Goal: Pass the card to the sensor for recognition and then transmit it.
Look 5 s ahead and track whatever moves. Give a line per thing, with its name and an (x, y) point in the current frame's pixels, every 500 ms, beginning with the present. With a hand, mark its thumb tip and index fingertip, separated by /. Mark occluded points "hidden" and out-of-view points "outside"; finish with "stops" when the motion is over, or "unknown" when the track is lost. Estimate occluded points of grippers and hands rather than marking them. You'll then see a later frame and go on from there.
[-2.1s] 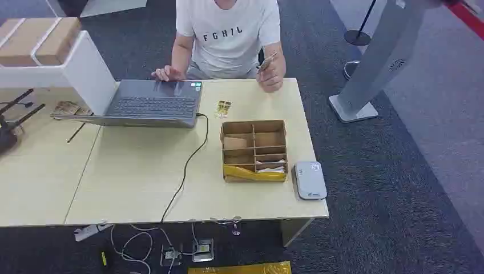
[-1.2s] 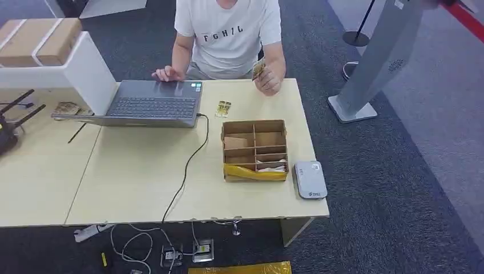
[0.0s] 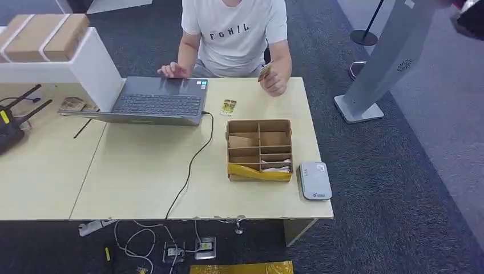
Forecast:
yellow patterned card: (265, 73) (267, 73) (338, 79) (362, 93) (368, 91) (360, 106) (353, 121) (346, 140) (337, 159) (327, 172) (320, 168)
human hand on the right: (267, 73)/(265, 77) (265, 74)/(264, 79) (335, 76)/(333, 82) (363, 87)/(358, 95) (361, 86)/(355, 92) (318, 90)/(315, 96) (275, 94)/(275, 100) (257, 95)/(259, 102) stops
robot hand: outside (408, 79)/(403, 22) (387, 85)/(388, 41) (378, 91)/(383, 57) (374, 93)/(374, 84) (364, 108)/(363, 99) (355, 122)/(352, 114) (346, 141)/(343, 133) (339, 158)/(337, 150) (331, 170)/(330, 162) (324, 165)/(325, 157)

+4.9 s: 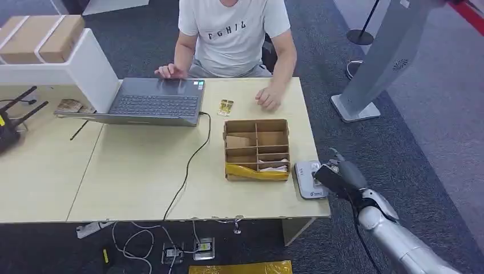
yellow patterned card: (319, 175) (322, 139) (323, 96) (303, 93) (296, 97) (253, 91) (249, 99) stops
human hand on the right: (256, 97)/(259, 104) (256, 95)/(259, 102) (265, 72)/(272, 79) (269, 79)/(285, 91) (281, 85)/(287, 95) (254, 87)/(258, 92) (248, 94)/(251, 99) stops
robot hand: (324, 172)/(324, 163) (327, 139)/(326, 130) (325, 101)/(317, 90) (306, 98)/(304, 82) (297, 106)/(301, 89) (316, 129)/(324, 99) (323, 137)/(325, 95) (297, 171)/(301, 127) (283, 173)/(290, 135) (276, 176)/(284, 136) (268, 180)/(278, 137)

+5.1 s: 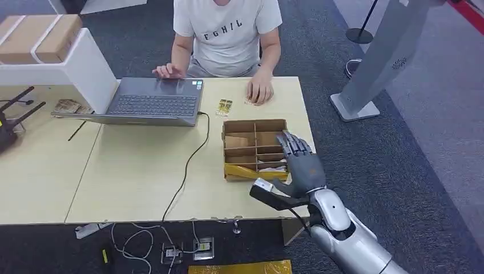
pale paper slip: (272, 162) (272, 162) (272, 162) (272, 162) (272, 162) (271, 162) (277, 140) (288, 105) (307, 87) (300, 75) (292, 81)
human hand on the right: (248, 95)/(253, 102) (248, 95)/(253, 102) (248, 95)/(253, 102) (248, 95)/(253, 102) (248, 95)/(253, 102) (248, 95)/(253, 102) (248, 95)/(254, 102) (249, 95)/(254, 102) (261, 66)/(269, 73) (287, 65)/(296, 69) (288, 77)/(297, 78)
robot hand: (267, 180)/(277, 137) (265, 182)/(275, 139) (266, 182)/(276, 142) (266, 182)/(274, 144) (268, 170)/(266, 156) (267, 167)/(261, 163) (273, 148)/(268, 144) (285, 115)/(279, 111) (301, 103)/(295, 94) (294, 88)/(288, 84) (285, 95)/(282, 89)

